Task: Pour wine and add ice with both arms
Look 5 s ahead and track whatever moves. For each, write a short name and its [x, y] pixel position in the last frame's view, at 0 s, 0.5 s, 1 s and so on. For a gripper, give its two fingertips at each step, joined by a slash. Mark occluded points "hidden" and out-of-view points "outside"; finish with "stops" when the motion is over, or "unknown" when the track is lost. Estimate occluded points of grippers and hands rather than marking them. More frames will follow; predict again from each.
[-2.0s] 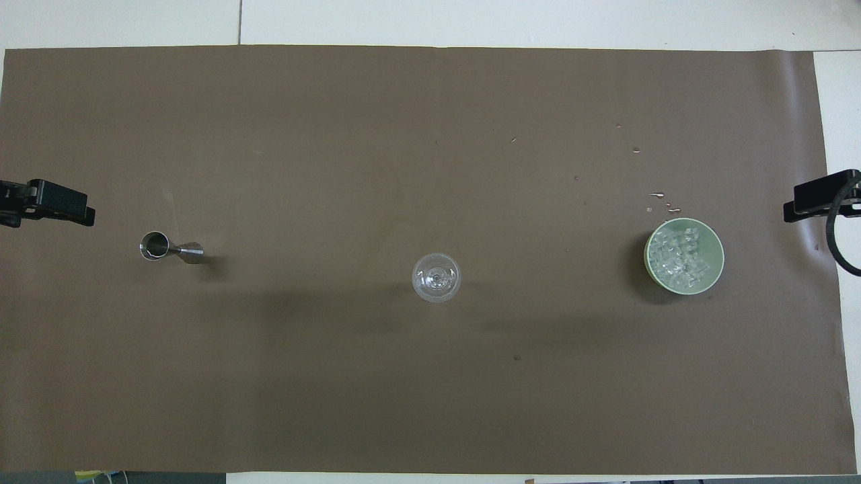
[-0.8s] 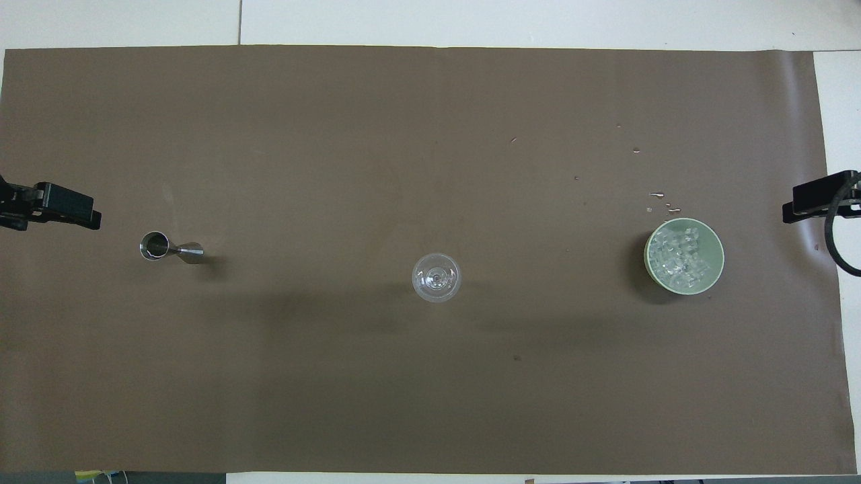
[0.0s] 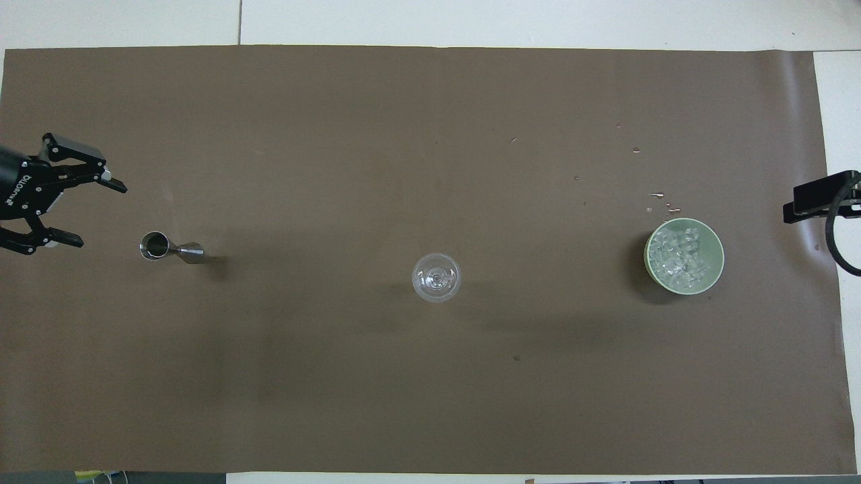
robot's left gripper: [120, 190]/[80, 239] [112, 178]/[93, 233] [96, 191]/[93, 242] [133, 213]/[138, 261] [156, 217]/[166, 264] [175, 217]/[186, 263] [172, 227]/[183, 273] [169, 229]/[180, 274] [172, 229]/[182, 270] [182, 242]/[185, 253] [177, 237]/[180, 248]

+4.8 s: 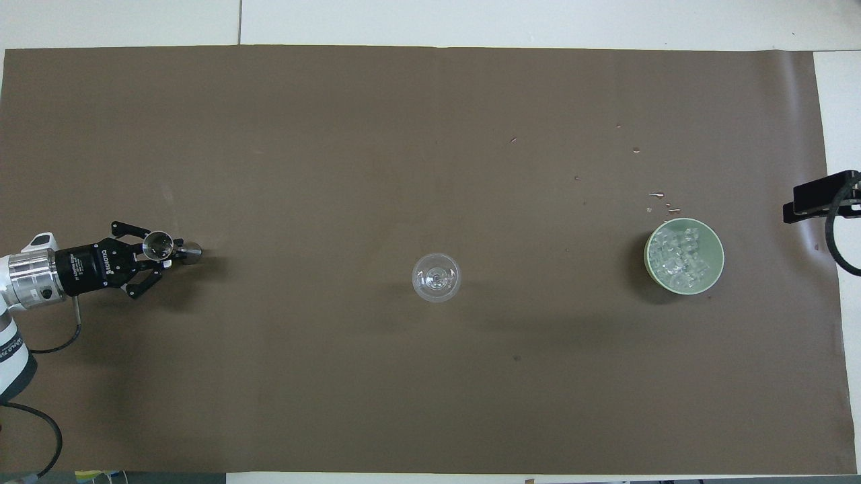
steel jigger: [171, 249] [163, 236] [224, 260] [315, 270] [360, 275] [387, 274] [400, 270] [399, 269] [404, 268] [405, 263] [403, 257]
robot's left gripper: [181, 241]/[184, 252] [176, 229]/[179, 241] [238, 251]/[237, 266] [324, 266]/[323, 281] [379, 276]/[378, 291] [379, 260]/[378, 274] [388, 256]/[387, 270] [384, 253]/[382, 267] [389, 250]/[385, 263] [390, 242]/[385, 255] [391, 239]/[385, 251]
robot's right gripper: outside/[789, 213] outside/[787, 214] outside/[785, 224] [808, 227]/[744, 240] [747, 233]/[701, 264] [709, 239]/[676, 272] [690, 246]/[664, 271] [689, 249]/[666, 273] [687, 253]/[668, 273] [684, 254]/[667, 271] [681, 259]/[666, 274]

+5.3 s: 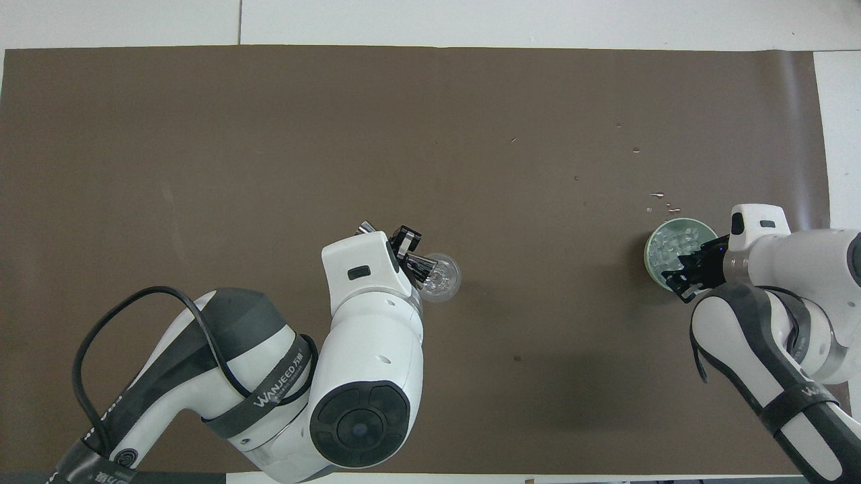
steel jigger: [401, 253] [399, 251] [388, 247] [328, 231] [240, 218] [188, 211] [167, 204] [162, 209] [168, 217] stops
clear ice cube: [669, 274] [669, 274] [672, 264] [644, 246] [563, 240] [452, 253] hidden hidden hidden [437, 280] [437, 280]
robot's left gripper: [395, 241]/[389, 253] [393, 238]/[387, 250] [383, 236]/[381, 250] [315, 213]/[314, 227] [232, 211]/[233, 224] [197, 210]/[198, 222] [178, 198]/[181, 208] [169, 205]/[172, 215] [179, 211]/[183, 222] [157, 195]/[170, 240] [105, 194]/[116, 244]
robot's right gripper: [680, 260]/[666, 274] [675, 263]/[667, 272] [678, 257]/[669, 266] [691, 236]/[681, 246] [587, 241]/[572, 247] [475, 259]/[458, 262] [457, 264]/[441, 266] [446, 281]/[430, 284] [450, 282]/[431, 285] [470, 269]/[439, 274] [579, 228]/[512, 226]

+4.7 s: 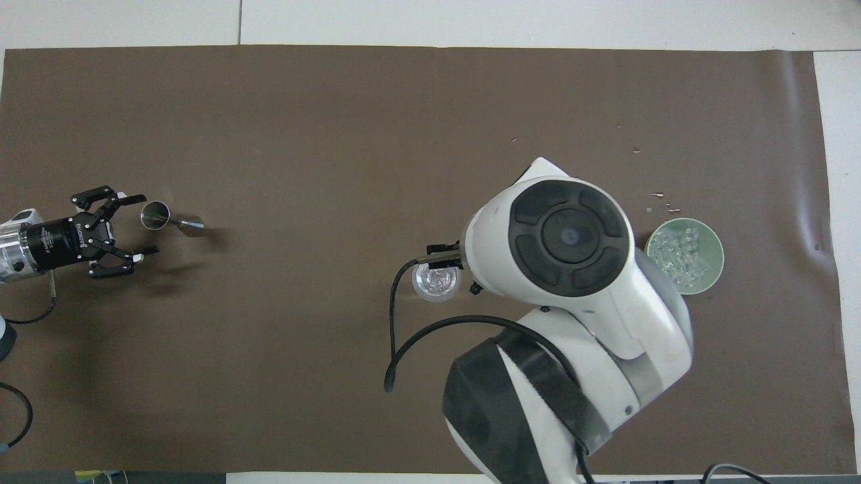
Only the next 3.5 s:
robot's left gripper: [142, 199]/[155, 245] [88, 186]/[95, 238] [111, 158]/[90, 211] [132, 165]/[81, 203] [129, 179]/[65, 195] [71, 200]/outside [86, 215]/[14, 218] [82, 212]/[8, 214]
robot's right gripper: [501, 251]/[456, 255] [619, 223]/[551, 218] [777, 236]/[705, 225] outside/[797, 237] outside/[811, 241] outside/[800, 243] outside/[794, 234] outside/[793, 233]

